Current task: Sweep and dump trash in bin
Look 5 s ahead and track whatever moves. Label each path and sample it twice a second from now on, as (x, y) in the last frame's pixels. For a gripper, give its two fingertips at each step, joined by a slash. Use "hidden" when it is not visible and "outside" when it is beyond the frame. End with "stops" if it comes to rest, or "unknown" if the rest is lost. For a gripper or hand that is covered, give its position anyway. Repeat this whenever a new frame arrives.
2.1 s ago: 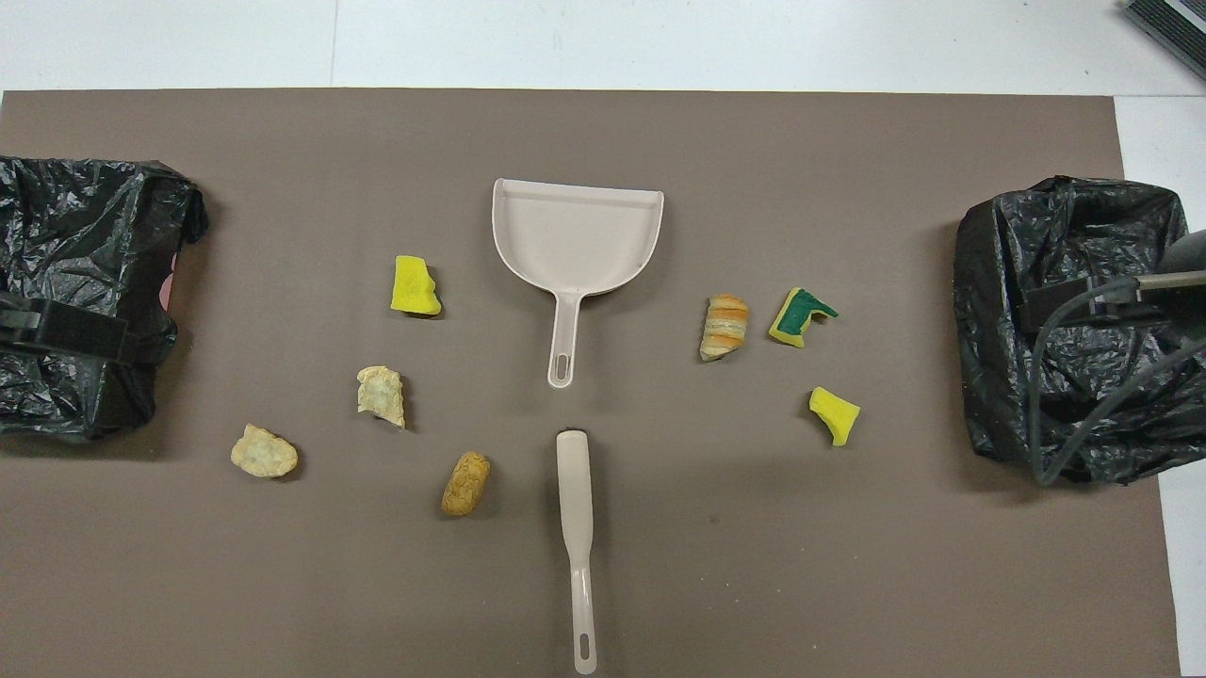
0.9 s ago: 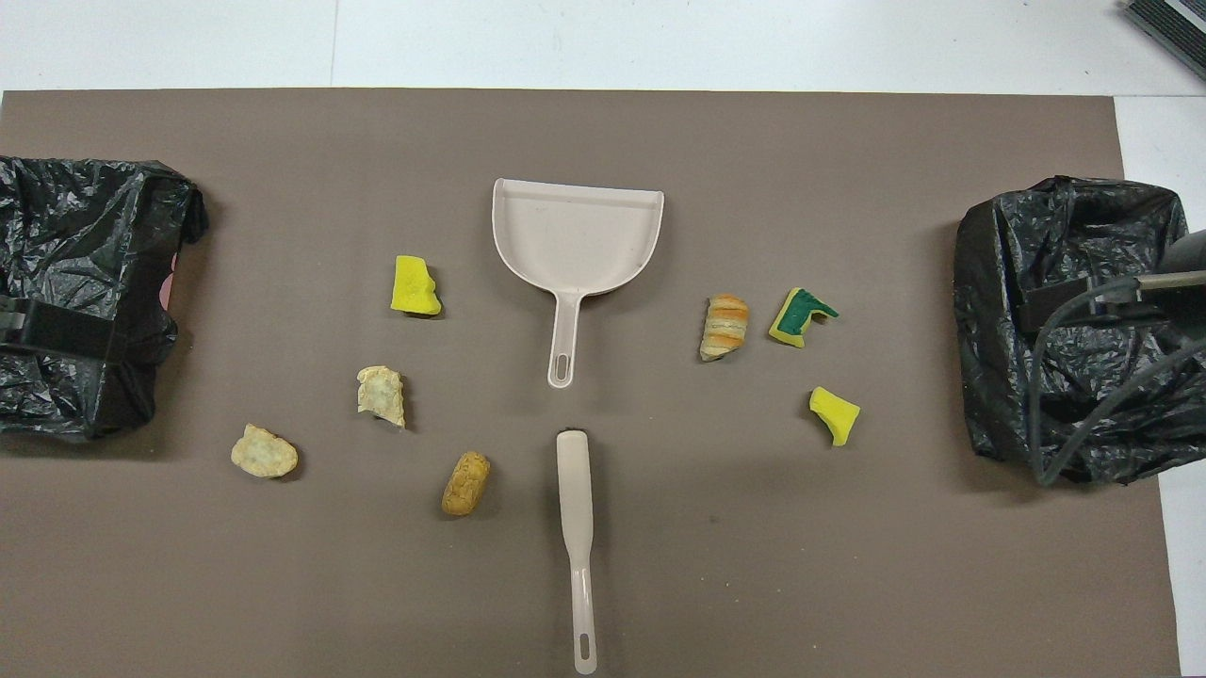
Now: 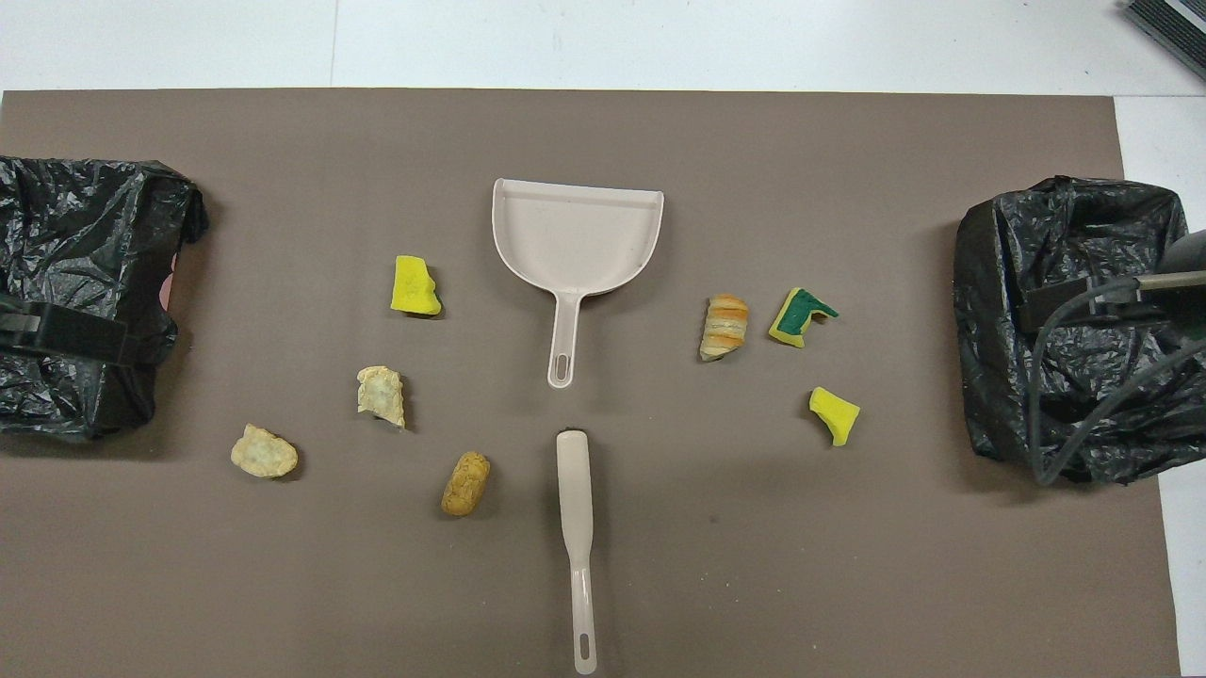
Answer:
beige dustpan: (575, 260) (575, 260) (575, 260) (575, 260) (575, 260) (575, 260) (575, 260) (575, 260) (591, 252) (622, 236) (654, 225)
beige hand brush: (579, 546) (579, 546) (579, 546) (579, 546) (579, 546) (579, 546) (579, 546) (579, 546) (576, 543) (571, 537) (551, 528)
robot's left gripper: (124, 350)/(8, 337) (129, 348)/(13, 335) (342, 374)/(238, 358) (497, 452)/(407, 437) (586, 542)/(508, 526) (614, 595)/(544, 581) (615, 607)/(549, 593) (612, 613)/(560, 603) (601, 618)/(561, 611) (591, 614)/(570, 610) (530, 593)/(507, 590)
robot's right gripper: (1132, 312)/(1027, 315) (1133, 312)/(1029, 315) (1141, 322)/(1037, 324) (991, 305)/(901, 317) (801, 285)/(721, 287) (674, 296)/(603, 277) (607, 324)/(537, 310) (600, 328)/(539, 320) (585, 338)/(545, 333) (595, 334)/(572, 332) (720, 312)/(696, 317)

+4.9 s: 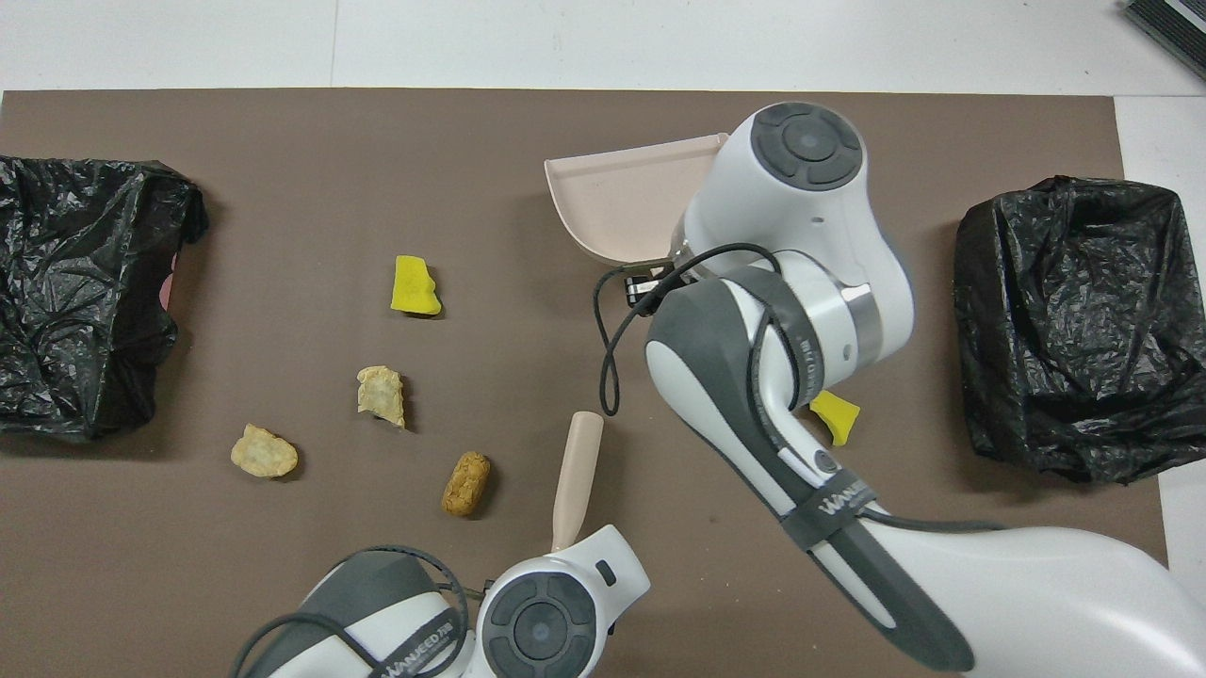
beige dustpan: (644, 224) (673, 236) (639, 315) (640, 366) (628, 407) (632, 425) (629, 427) (627, 424) stops
beige hand brush: (567, 533) (489, 512) (249, 478) (200, 506) (239, 507) (376, 478) (424, 472) (449, 474) (550, 478) (520, 516) (472, 542)
pale croissant piece: (381, 395) (381, 395) (381, 395) (381, 395) (386, 393) (433, 374) (465, 372) (497, 376) (594, 372) (606, 374) (607, 375)
pale croissant piece: (264, 452) (264, 452) (264, 452) (264, 452) (280, 448) (411, 425) (461, 423) (490, 427) (578, 443) stops
robot's left gripper: (561, 602)/(539, 597) (391, 562)/(366, 564) (272, 539)/(246, 547) (234, 570)/(209, 581) (320, 554)/(297, 563) (422, 533)/(402, 539) (453, 538)/(432, 540) (483, 540)/(462, 539) (567, 549)/(546, 545) (542, 588)/(519, 590) (502, 606)/(479, 615)
robot's right gripper: (688, 310)/(663, 313) (753, 322)/(731, 332) (725, 381)/(706, 397) (734, 413)/(722, 434) (745, 433)/(741, 457) (743, 429)/(741, 453) (733, 423)/(731, 447) (729, 415)/(728, 438) stops

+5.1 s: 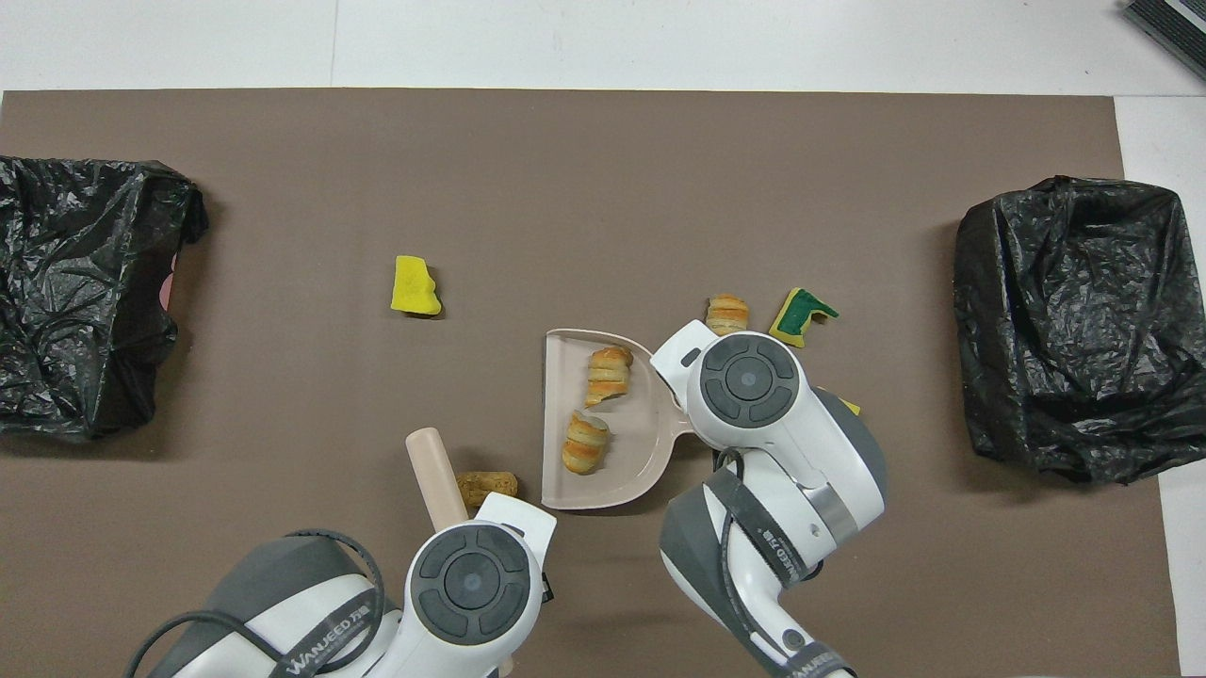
beige hand brush: (464, 546) (464, 552) (534, 508) (574, 467) (499, 405) (425, 344) (366, 298) (416, 355) (505, 433) (511, 426) (472, 456)
yellow sponge piece: (415, 286) (415, 286) (415, 286) (415, 286) (415, 288) (416, 289) (420, 298) (467, 357) (554, 430) (556, 422) (564, 419)
pale croissant piece: (584, 443) (584, 443) (592, 450) (637, 446) stops
brown nugget: (484, 488) (486, 488) (553, 454) (607, 450) (604, 452) (601, 454) (599, 456) (599, 456) (601, 459) (607, 465) (615, 463)
robot's left gripper: (498, 610)/(475, 621) (507, 606)/(488, 618) (574, 563)/(554, 571) (604, 532)/(583, 537) (518, 466)/(496, 468) (388, 357)/(367, 354) (335, 359)/(317, 351) (374, 407)/(356, 397) (503, 513)/(485, 502) (532, 508)/(511, 502) (464, 529)/(440, 528)

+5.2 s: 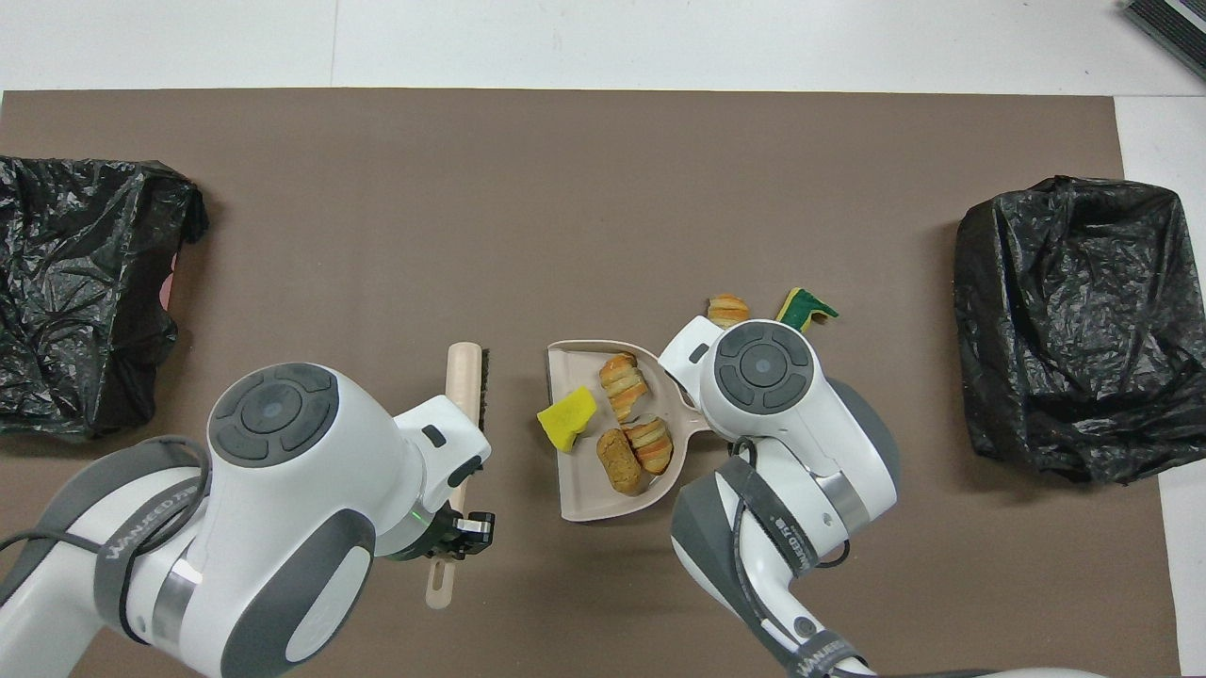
beige dustpan: (633, 428) (643, 423) (685, 405) (773, 371) (879, 335) (1025, 337) (1187, 326) (1202, 311) (1198, 305) (1160, 287) (1065, 269)
beige hand brush: (454, 471) (475, 528) (530, 584) (553, 614) (556, 618) stops
yellow sponge piece: (567, 418) (577, 414) (624, 399) (718, 369) (824, 331) (974, 332) (1129, 323) (1120, 309) (1112, 295) hidden (1116, 286)
pale croissant piece: (624, 384) (632, 380) (669, 359) (752, 324) (859, 287) (1013, 289) (1177, 281) (1139, 251) (1083, 264) hidden hidden
pale croissant piece: (648, 443) (658, 438) (700, 419) (788, 387) (894, 356) (1042, 360) (1195, 342) (1147, 338) (1096, 353) hidden (1095, 352)
brown nugget: (618, 461) (629, 457) (672, 439) (761, 409) (867, 376) (1014, 381) (1169, 380) (1114, 401) (1058, 425) stops
robot's left gripper: (460, 542)/(437, 542) (491, 600)/(468, 601) (563, 675)/(540, 676) outside outside (588, 668)/(529, 674) (552, 551)/(471, 549) (402, 444)/(313, 436) (256, 388)/(152, 379) (206, 354)/(98, 348) (142, 348)/(31, 339)
robot's right gripper: (731, 403)/(733, 426) (745, 397)/(747, 420) (776, 371)/(779, 395) (877, 331)/(884, 356) (1036, 304)/(1042, 331) outside outside outside outside outside outside/(1199, 347)

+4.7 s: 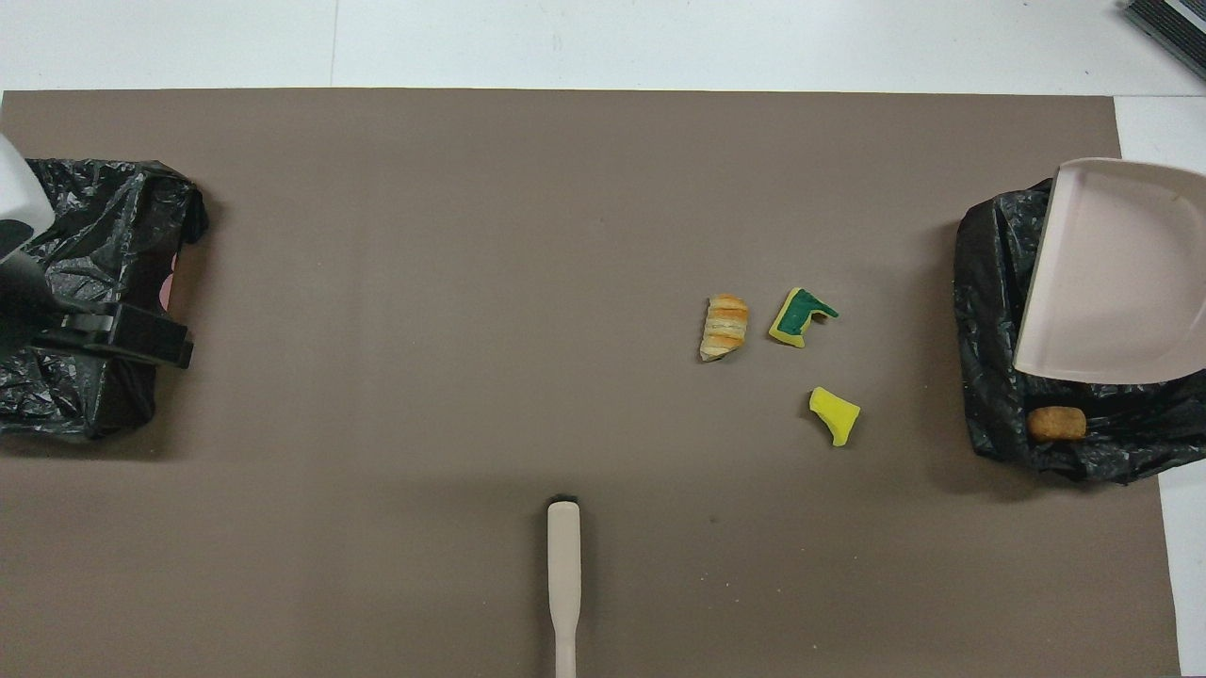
beige dustpan: (1134, 277) (1012, 262) (924, 251) (842, 252) (623, 276) (597, 279) stops
robot's left gripper: (181, 353)/(71, 343) (104, 346)/outside (105, 346)/outside (110, 347)/outside (104, 347)/outside (104, 347)/outside (104, 347)/outside (108, 347)/outside (232, 315)/(126, 290) (461, 305)/(374, 286) (601, 325)/(528, 315)
robot's right gripper: outside (1119, 338)/(1098, 357) (930, 340)/(904, 348) (727, 343)/(701, 344) (616, 355)/(592, 353) (601, 355)/(570, 352) (611, 375)/(536, 372) (622, 472)/(542, 472) (618, 562)/(540, 565) (606, 630)/(532, 637) (598, 656)/(539, 661)

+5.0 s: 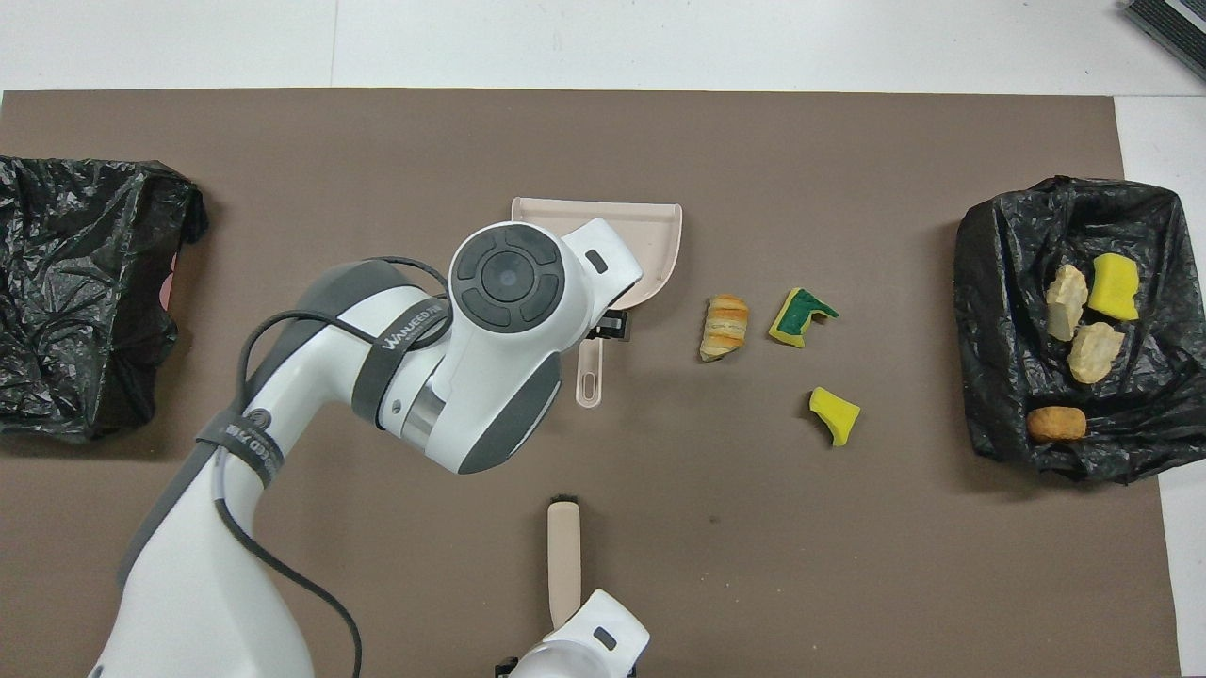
beige dustpan: (596, 279) (596, 279) (596, 277) (595, 273) (591, 267) (576, 273) (562, 297) (566, 314) (582, 334) (589, 359) (587, 369)
beige hand brush: (563, 612) (563, 612) (564, 612) (565, 612) (564, 610) (663, 549) (814, 449) (887, 392) (837, 371) (752, 376) (701, 388)
striped croissant piece: (724, 326) (724, 326) (724, 326) (724, 326) (724, 326) (724, 326) (724, 326) (724, 326) (708, 333) (678, 350) (613, 396)
green and yellow sponge piece: (801, 316) (801, 316) (801, 316) (801, 316) (801, 316) (801, 316) (801, 316) (801, 316) (763, 318) (704, 325) (623, 347)
robot's left gripper: (603, 325)/(529, 315) (623, 330)/(554, 324) (609, 339)/(563, 335) (596, 331)/(573, 329) (553, 329)/(530, 323) (513, 334)/(496, 317) (488, 349)/(477, 328) (492, 345)/(486, 323) (501, 357)/(496, 335) (507, 388)/(503, 365) (504, 395)/(501, 372)
robot's right gripper: (598, 656)/(539, 662) (589, 664)/(549, 668) (589, 665)/(553, 669) (581, 667)/(561, 669) (601, 652)/(581, 653) (726, 592)/(704, 594) (865, 474)/(844, 477) (928, 415)/(907, 420) (867, 392)/(849, 397) (761, 410)/(743, 415) (687, 428)/(669, 431)

